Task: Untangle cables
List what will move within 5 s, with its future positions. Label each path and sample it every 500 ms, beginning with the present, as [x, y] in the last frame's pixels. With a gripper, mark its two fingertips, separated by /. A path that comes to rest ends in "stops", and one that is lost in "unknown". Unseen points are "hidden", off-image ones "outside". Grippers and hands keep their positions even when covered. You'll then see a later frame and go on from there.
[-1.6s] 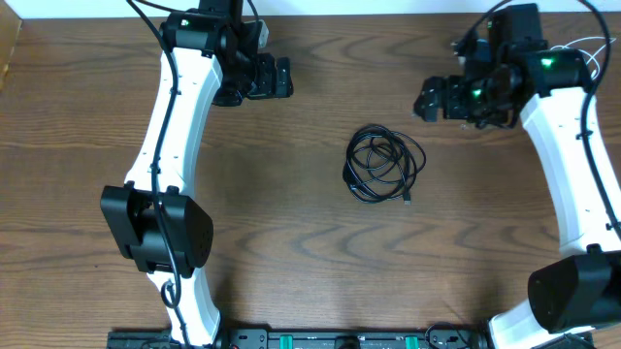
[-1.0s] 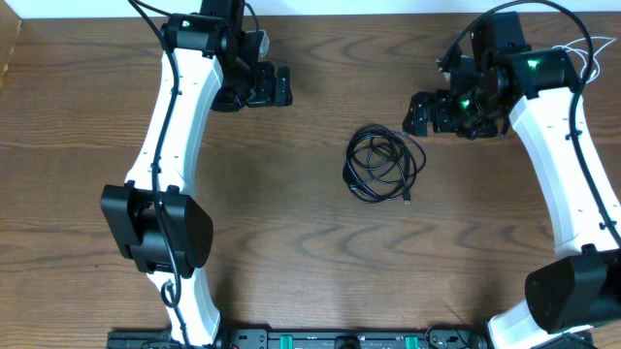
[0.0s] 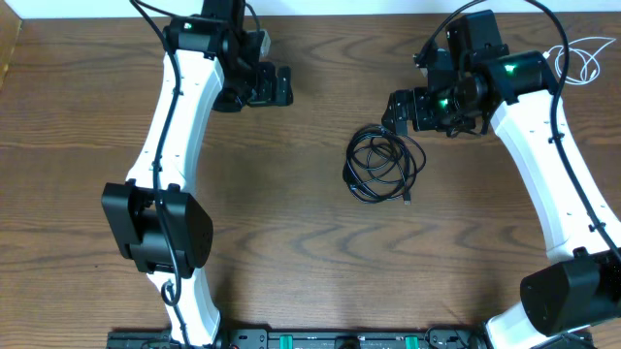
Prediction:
long black cable: [381, 163] [381, 163] [381, 163] [381, 163] [379, 162] [374, 154] [367, 154] [346, 163] [335, 171] [335, 163] [353, 152]
black USB cable: [384, 166] [384, 166] [384, 166] [384, 166] [382, 166] [377, 162] [372, 163] [348, 174] [337, 187] [338, 179] [367, 164]
robot's left gripper: [247, 103]/[291, 100] [264, 126]/[303, 123] [326, 132]/[356, 134] [340, 150]/[357, 151] [350, 153]/[351, 154] [361, 112]/[362, 112] [360, 62]/[361, 62] outside outside outside outside
robot's right gripper: [384, 122]/[430, 120] [383, 118]/[428, 115] [388, 119]/[434, 117] [408, 116]/[457, 115] [407, 119]/[456, 119] [392, 125]/[412, 125] [391, 123]/[411, 124] [385, 117]/[406, 119] [359, 139]/[377, 135] [339, 165]/[355, 160] [351, 166]/[351, 166]

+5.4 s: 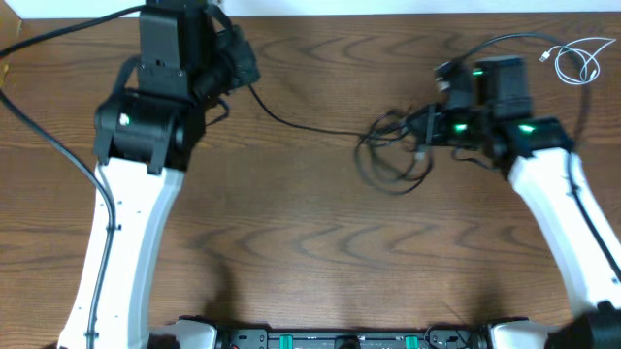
long black cable: [371, 143] [354, 134] [354, 133] [349, 144] [350, 147] [346, 144] [344, 143] [341, 147] stops
black USB cable: [396, 150] [408, 145] [424, 150] [405, 147] [397, 148] [397, 148] [397, 150] [391, 153] [387, 153] stops
robot's left gripper: [239, 40]/[241, 40] [141, 50]/[142, 49] [96, 62]/[97, 61] [154, 76]/[156, 75] [257, 73]/[277, 73] [360, 111]/[377, 116] [384, 124]/[400, 131] [370, 137]/[382, 143] [360, 137]/[373, 143] [374, 128]/[375, 129] [367, 96]/[369, 96]
robot's right gripper: [406, 122]/[406, 122] [499, 126]/[499, 126] [542, 157]/[542, 157] [457, 150]/[457, 150] [415, 155]/[441, 162] [472, 139]/[499, 153] [470, 143]/[499, 156] [470, 143]/[499, 157] [469, 143]/[499, 157] [447, 140]/[476, 150] [402, 123]/[416, 127]

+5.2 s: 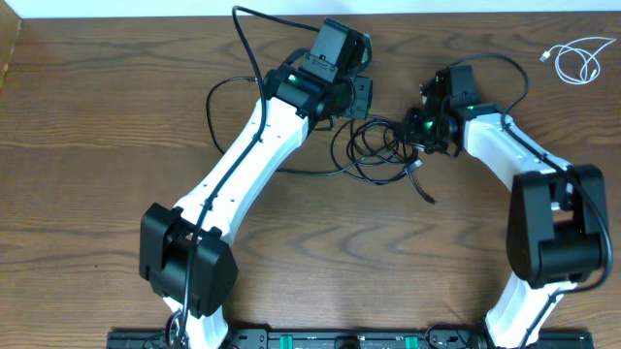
long black cable: [338, 147] [335, 149] [337, 136] [337, 141] [340, 143] [343, 146] [350, 152] [357, 159] [358, 163] [352, 163] [352, 163]
black USB cable: [386, 153] [383, 155] [391, 127] [389, 134] [390, 137] [392, 141] [403, 151] [413, 161] [415, 168] [404, 173] [404, 173]
robot's left gripper: [360, 95]/[362, 95] [359, 102]/[361, 102] [359, 97]/[370, 96] [363, 110]/[375, 114] [377, 120]/[388, 127] [367, 116]/[368, 117] [328, 41]/[330, 42] outside [250, 7]/[251, 7] [334, 92]/[341, 91] [377, 143]/[393, 143]
robot's right gripper: [396, 133]/[403, 136] [386, 139]/[386, 139] [395, 116]/[395, 116] [398, 121]/[398, 121] [397, 123]/[397, 123] [404, 129]/[404, 129] [439, 135]/[439, 135] [440, 161]/[440, 161] [402, 141]/[432, 144] [449, 134]/[488, 147] [465, 135]/[504, 152]

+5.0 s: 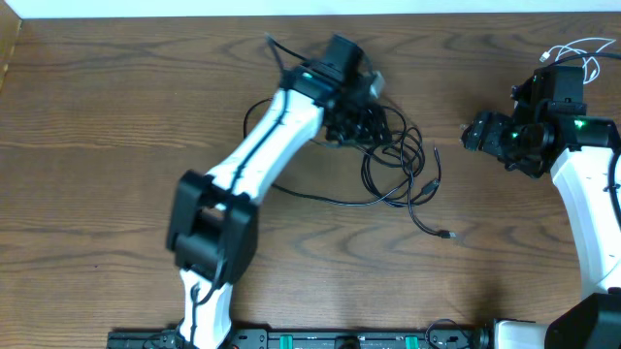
long black cable: [352, 163] [353, 163] [355, 163] [348, 158] [336, 131] [334, 116] [334, 116] [335, 115] [339, 119] [351, 129] [344, 118]
black USB cable: [404, 173] [405, 173] [408, 173] [400, 172] [381, 143] [374, 124] [375, 126] [378, 129] [384, 136] [394, 145] [390, 119]
robot's left gripper: [377, 143]/[393, 143] [398, 157]/[414, 158] [391, 156]/[411, 155] [401, 163]/[403, 163] [379, 108]/[380, 108] [376, 105]/[377, 105] [376, 105]/[377, 105] [281, 55]/[283, 54] [168, 45]/[169, 44] [208, 48]/[210, 47] [253, 56]/[255, 56]
robot's right gripper: [465, 135]/[504, 152] [465, 137]/[504, 154] [466, 138]/[505, 154] [466, 139]/[505, 155] [421, 115]/[450, 122] [390, 102]/[411, 103] [373, 105]/[379, 107] [417, 131]/[417, 131] [482, 145]/[482, 145] [395, 126]/[395, 126] [412, 68]/[412, 68]

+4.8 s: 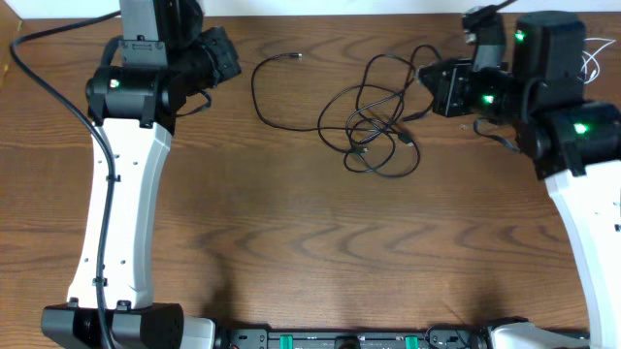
long black cable: [342, 118] [348, 118] [353, 122] [354, 126] [332, 115] [289, 102] [292, 130] [299, 126] [291, 127] [279, 125] [284, 130]
black USB cable: [387, 121] [395, 115] [398, 117] [397, 124] [378, 111] [344, 87] [319, 115] [330, 107] [318, 105] [306, 100] [311, 100]
robot's left gripper: [235, 51]/[237, 50] [262, 63]/[278, 59] [333, 71]/[358, 76] [387, 89]/[400, 96] [361, 70]/[362, 70] [318, 21]/[319, 21] [323, 26]/[324, 26] outside outside outside outside
robot's right gripper: [423, 74]/[423, 74] [418, 49]/[418, 49] [423, 61]/[423, 61] [423, 71]/[423, 71] [430, 100]/[430, 100] [433, 105]/[433, 105] [405, 93]/[437, 86] [367, 87]/[385, 81] [337, 89]/[345, 86] [317, 84]/[325, 80] [346, 109]/[346, 109]

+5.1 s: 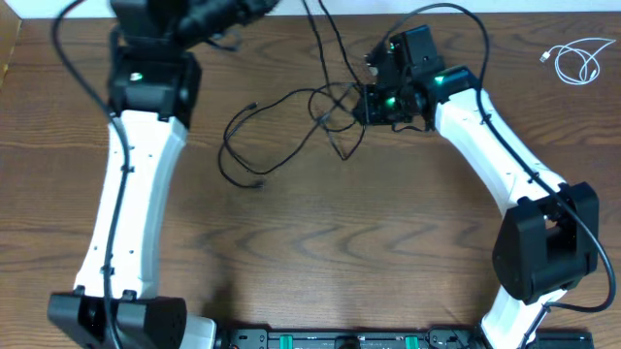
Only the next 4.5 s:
long black cable: [285, 131] [343, 163] [296, 163] [269, 168] [263, 169] [254, 184] [252, 187] [272, 172] [296, 153] [320, 135]
black USB cable: [312, 101] [349, 82] [286, 101] [257, 109] [254, 107] [245, 113] [243, 114] [263, 114] [287, 113] [311, 113]
robot's right gripper: [358, 113]/[358, 113] [393, 122]/[393, 122] [443, 135]/[443, 135] [388, 114]/[396, 114] [321, 114]/[340, 110] [276, 132]/[297, 134] [265, 120]/[286, 124] [285, 130]/[285, 130] [389, 87]/[389, 87] [514, 85]/[514, 85]

